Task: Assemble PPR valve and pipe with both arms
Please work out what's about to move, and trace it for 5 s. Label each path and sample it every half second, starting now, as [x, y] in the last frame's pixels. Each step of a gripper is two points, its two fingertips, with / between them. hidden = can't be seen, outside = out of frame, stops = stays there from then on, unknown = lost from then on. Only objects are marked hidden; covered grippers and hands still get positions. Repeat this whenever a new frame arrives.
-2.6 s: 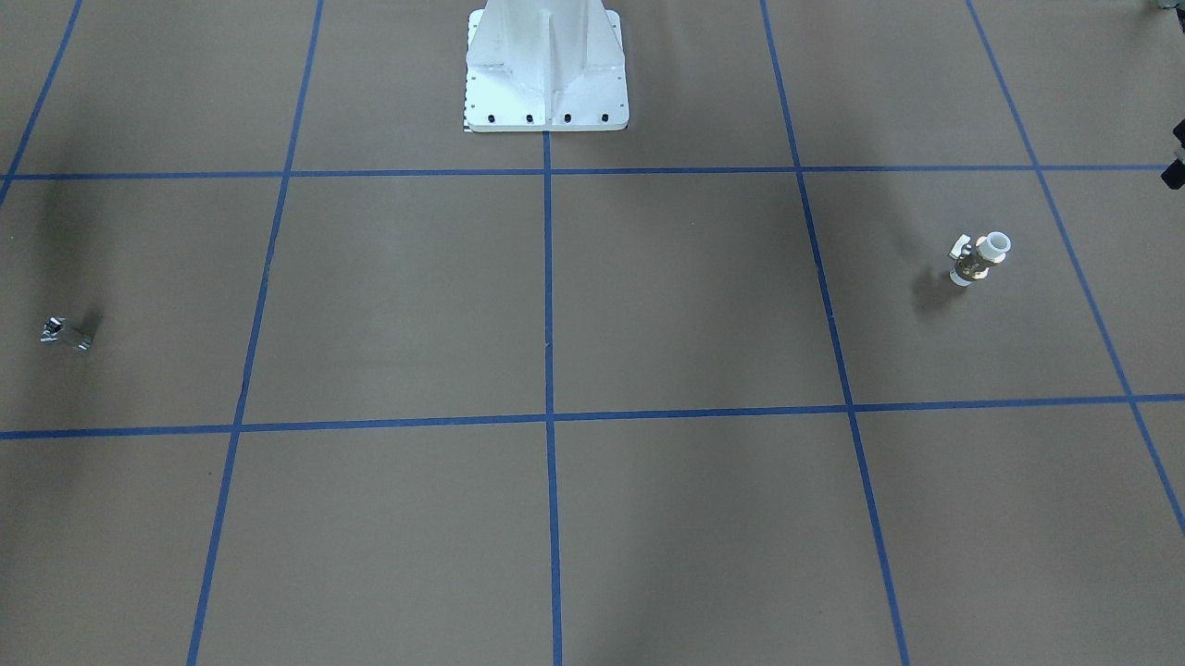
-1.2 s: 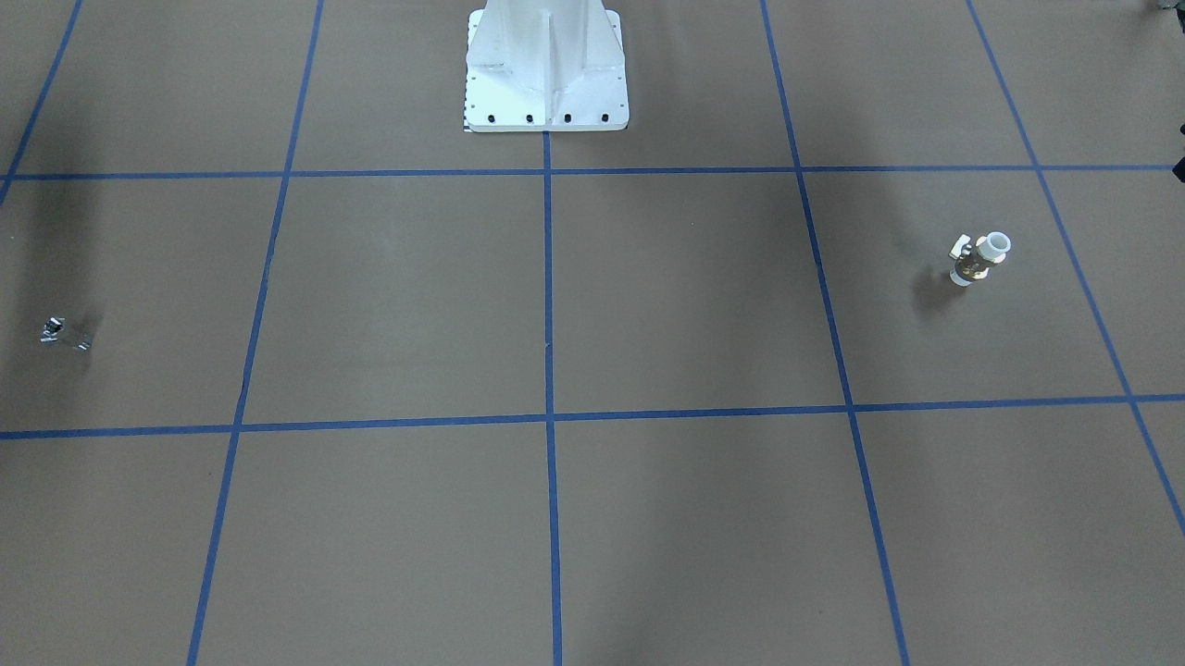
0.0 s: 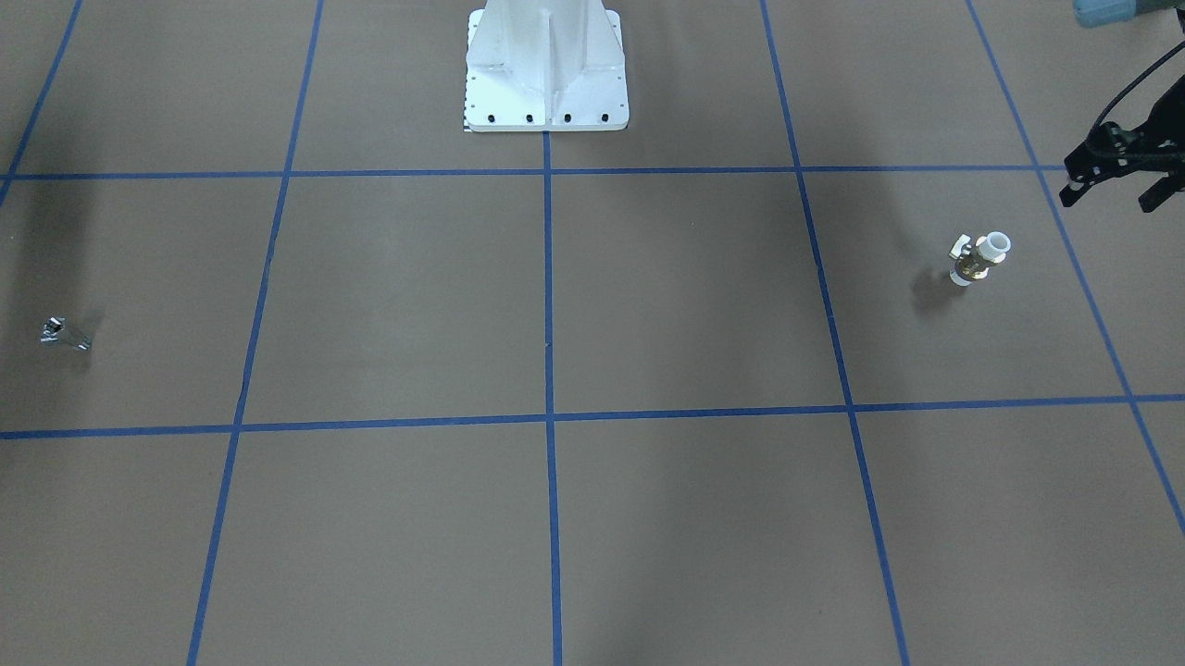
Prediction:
white and brass PPR valve: [978, 259] [978, 259] [978, 259] [977, 259] [973, 260] [969, 261] [895, 288] [796, 309] [681, 319] [567, 329] [544, 332]
robot's left gripper: [1134, 210]/[1061, 204] [1090, 239]/[1022, 233] [1051, 263]/[989, 254] [1032, 255]/[972, 247] [1019, 248]/[969, 242] [996, 249]/[973, 246] [954, 272]/[930, 269] [772, 295]/[746, 295] [620, 302]/[592, 303] [563, 314]/[536, 317] [557, 316]/[531, 318]

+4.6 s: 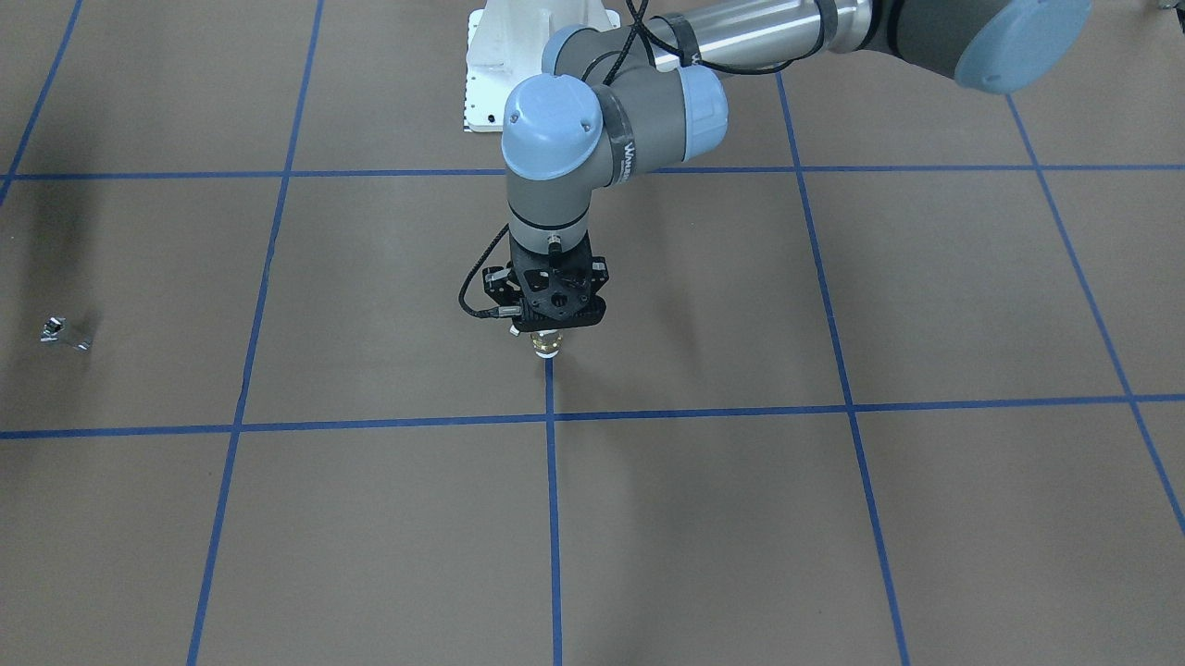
robot's left gripper: [560, 315]/[533, 317] [557, 316]/[530, 319] [556, 318]/[529, 320] [557, 317]/[531, 320] [560, 318]/[533, 320] [566, 317]/[529, 320] [578, 305]/[524, 309] [672, 260]/[619, 261] [710, 266]/[657, 270] stops
robot's right gripper: outside outside outside outside outside outside outside outside [46, 305]/outside [89, 331]/[21, 332] [90, 331]/[31, 331]

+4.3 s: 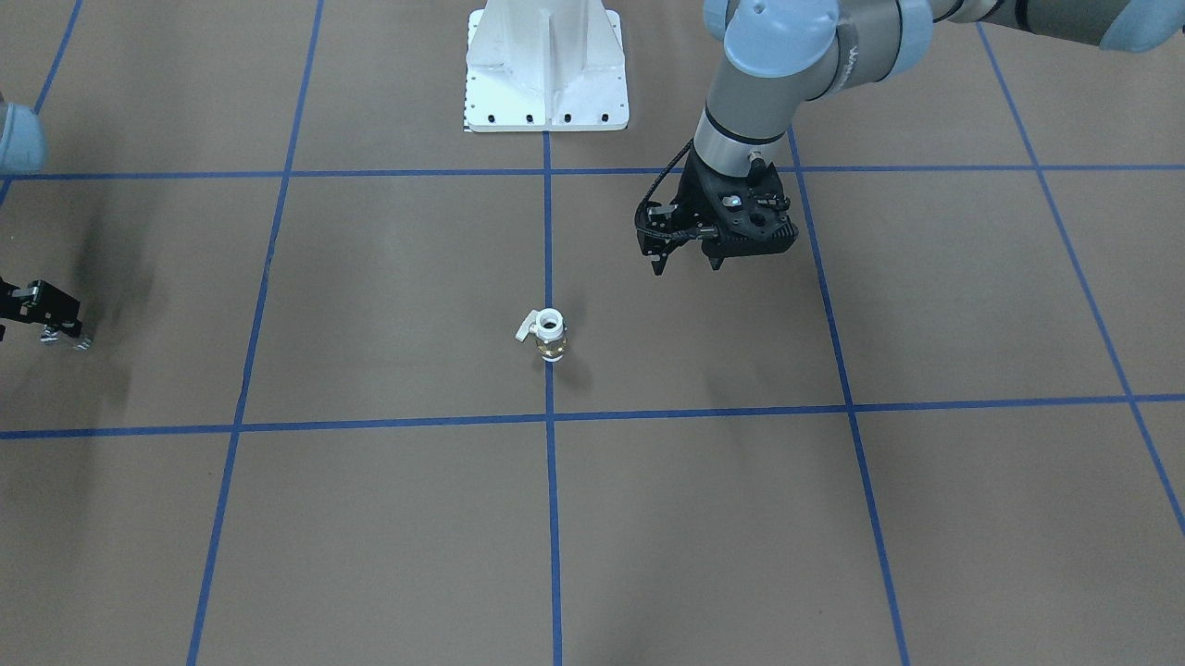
small metal pipe fitting: [65, 335] [66, 335] [68, 335] [83, 340] [134, 357] [244, 358] [384, 351] [470, 336] [540, 318] [549, 314] [549, 311]
robot's left gripper: [711, 266]/[659, 270] [711, 266]/[658, 269] [709, 265]/[657, 269] [708, 264]/[656, 268] [722, 260]/[669, 262] [807, 268]/[753, 266] [895, 288]/[837, 282] [967, 310]/[908, 298] [1005, 317]/[940, 301] stops
robot's right gripper: [79, 326]/[9, 329] [91, 331]/[27, 331] [78, 330]/[48, 330] [76, 325]/[55, 325] [116, 340]/[95, 340] [263, 374]/[241, 372] [456, 342]/[434, 338] [550, 325]/[529, 321] [552, 318]/[531, 313] [557, 312]/[537, 308] [559, 309]/[538, 304]

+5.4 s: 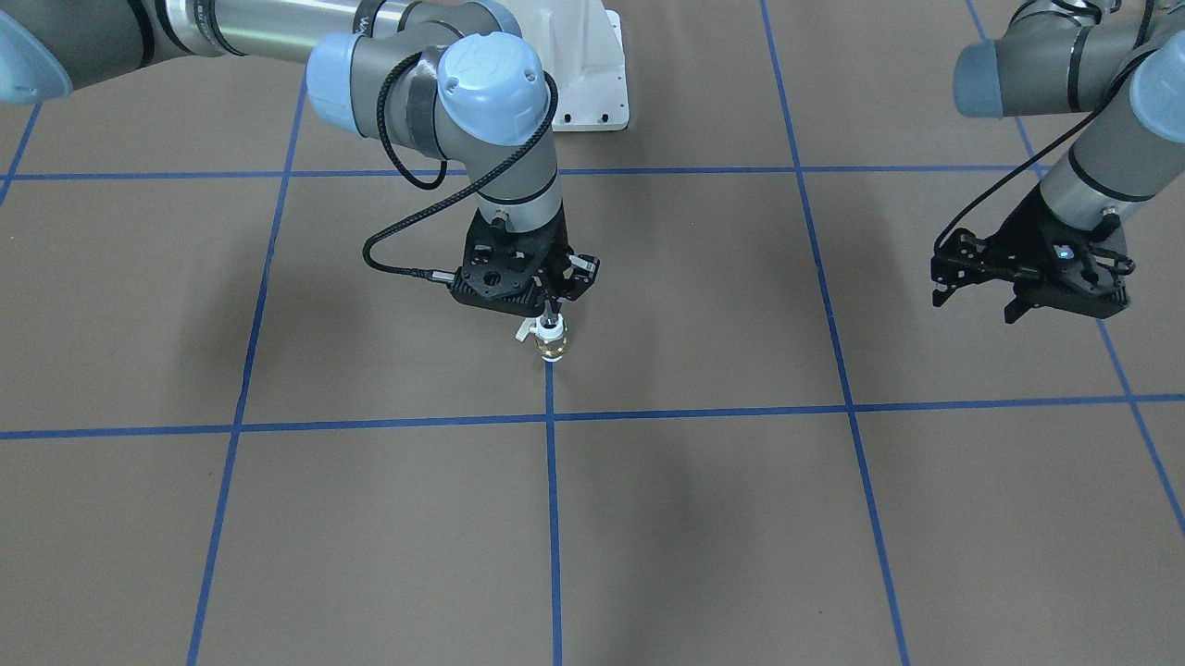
robot's right gripper: [557, 309]/[536, 305] [556, 311]/[535, 306] [556, 310]/[536, 306] [554, 312]/[534, 307] [553, 315]/[533, 310] [553, 315]/[533, 310] [553, 315]/[532, 310] [558, 316]/[528, 309] [564, 315]/[527, 306] [569, 311]/[528, 302] [497, 290]/[435, 281]

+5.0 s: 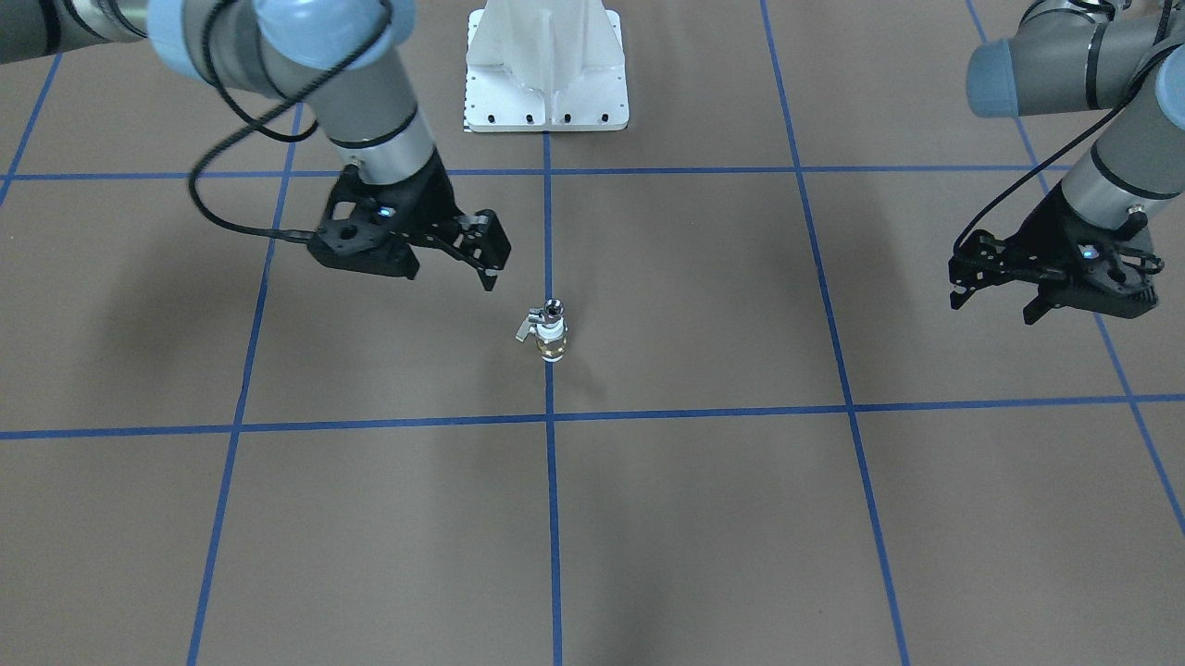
robot's left gripper: [1022, 319]/[955, 304] [1099, 319]/[1022, 300] [1181, 316]/[1106, 295] outside/[1113, 290] outside/[1112, 275] [1183, 247]/[1112, 229] outside/[1151, 209] outside/[1156, 198] stops
robot's right gripper: [495, 290]/[434, 280] [299, 299]/[222, 293] [31, 298]/outside outside outside outside outside outside outside stops

